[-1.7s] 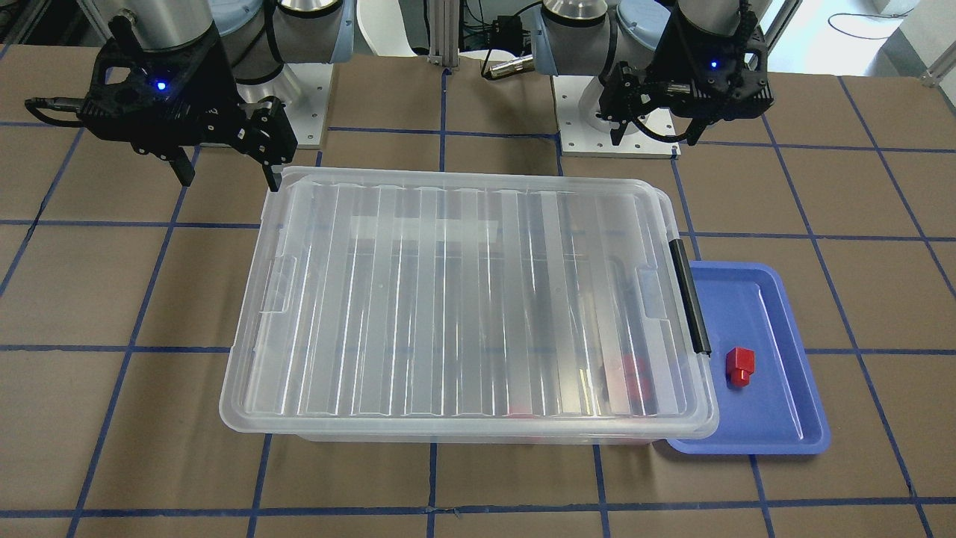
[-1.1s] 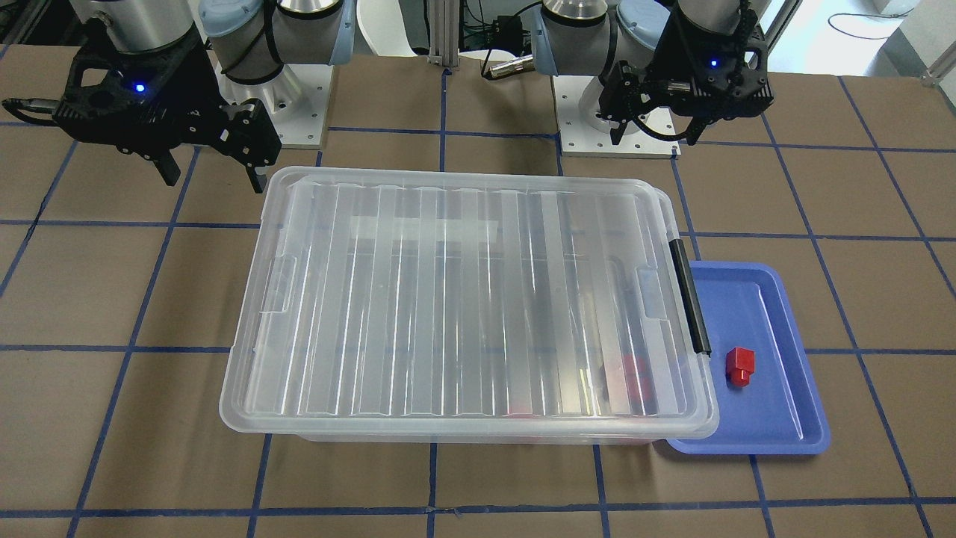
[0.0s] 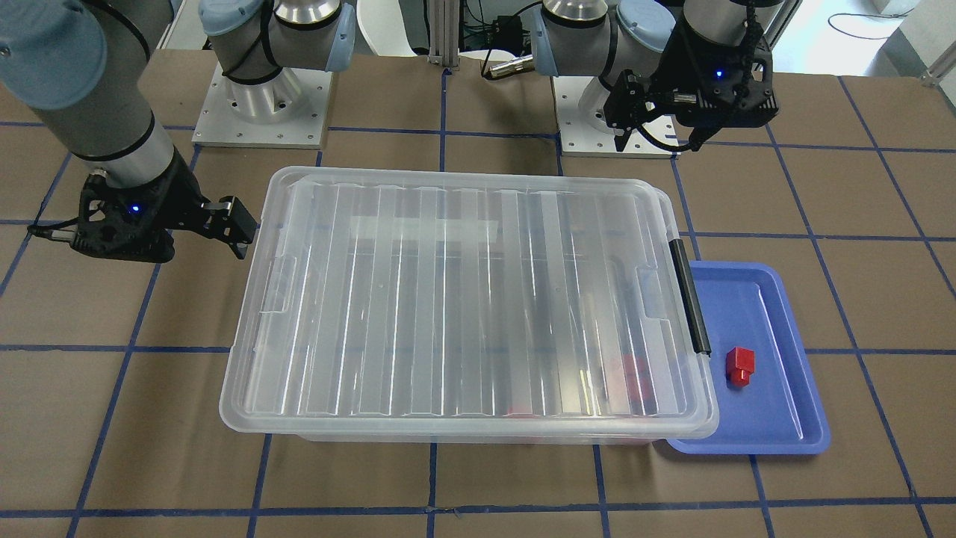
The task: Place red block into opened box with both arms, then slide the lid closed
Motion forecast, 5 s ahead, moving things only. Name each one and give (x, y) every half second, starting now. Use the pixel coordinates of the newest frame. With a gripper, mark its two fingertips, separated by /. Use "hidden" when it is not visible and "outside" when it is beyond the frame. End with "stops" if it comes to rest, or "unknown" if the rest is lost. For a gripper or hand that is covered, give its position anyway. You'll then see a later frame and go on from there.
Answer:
clear plastic lid: (469, 300) (469, 300) (469, 300) (460, 300) (418, 298) (368, 297) (321, 295) (279, 292) (266, 290) stops
red block: (739, 366) (739, 366) (739, 366) (739, 366) (739, 366) (739, 366) (746, 369) (763, 375) (796, 359) (773, 326) (718, 288)
robot's left gripper: (690, 148)/(622, 148) (741, 187)/(674, 181) (799, 254)/(735, 245) (818, 313)/(757, 303) (802, 357)/(746, 341) (775, 371)/(725, 354) (763, 371)/(717, 355) (759, 371)/(740, 365) (800, 365)/(778, 358) (812, 313)/(787, 308) (721, 283)/(695, 280)
robot's right gripper: (241, 251)/(173, 245) (261, 273)/(198, 270) (274, 278)/(210, 276) (268, 284)/(203, 283) (217, 288)/(150, 287) (169, 285)/(98, 287) (120, 281)/(48, 283) (80, 273)/(6, 276) (71, 269)/outside (67, 265)/outside (42, 214)/outside

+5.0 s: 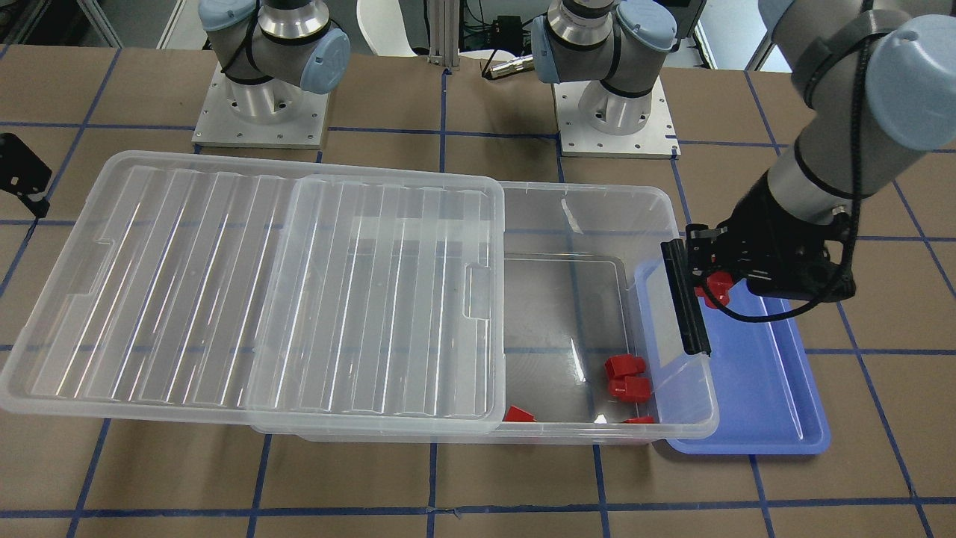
red block: (717, 287) (657, 290) (613, 296) (601, 310) (589, 323) (584, 326) stops
robot's left gripper: (719, 283)/(693, 280) (638, 281)/(614, 280) (614, 290)/(592, 289) (600, 306)/(580, 305) (594, 318)/(575, 317) (590, 321)/(571, 320) (587, 322)/(568, 321) (600, 327)/(562, 325) (626, 324)/(570, 321) (659, 271)/(594, 266) (672, 215)/(602, 209)
robot's right gripper: (41, 212)/outside (41, 155)/outside (177, 186)/(94, 181) (229, 207)/(146, 199) (229, 207)/(147, 200) (229, 207)/(147, 200) (230, 207)/(148, 201) (229, 208)/(147, 201) (151, 208)/(65, 203) (6, 192)/outside outside

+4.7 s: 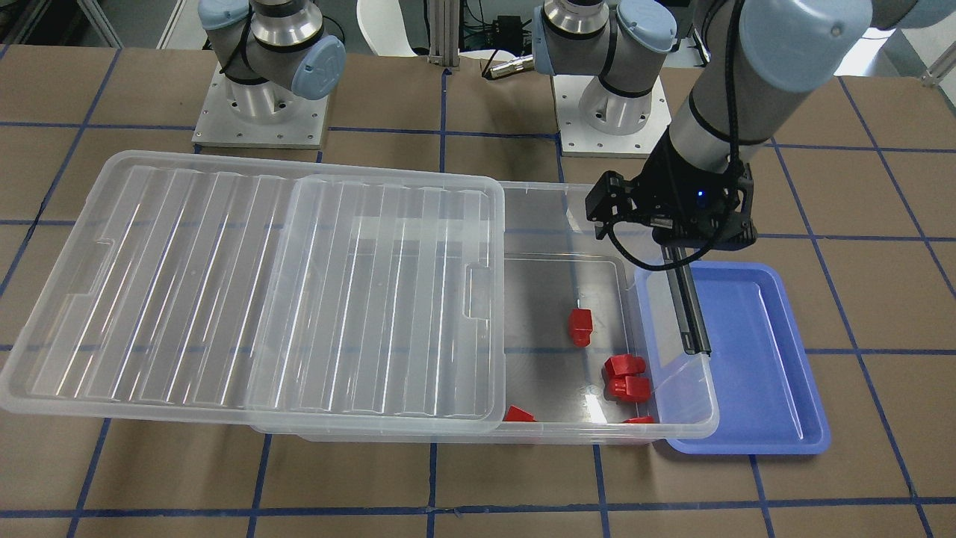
clear plastic lid: (264, 290) (264, 290) (264, 290) (296, 293) (347, 296) (404, 299) (430, 299) (456, 300) (469, 300) stops
robot's left gripper: (669, 238)/(601, 233) (669, 208)/(599, 201) (665, 194)/(598, 188) (674, 187)/(606, 180) (681, 189)/(613, 180) stops
robot's right gripper: outside (3, 247)/outside (39, 264)/outside (80, 276)/(12, 276) (126, 286)/(59, 284) (178, 294)/(111, 289) (219, 296)/(152, 291) (238, 296)/(171, 293) (222, 290)/(150, 287) (199, 205)/(116, 201) (238, 185)/(156, 179)

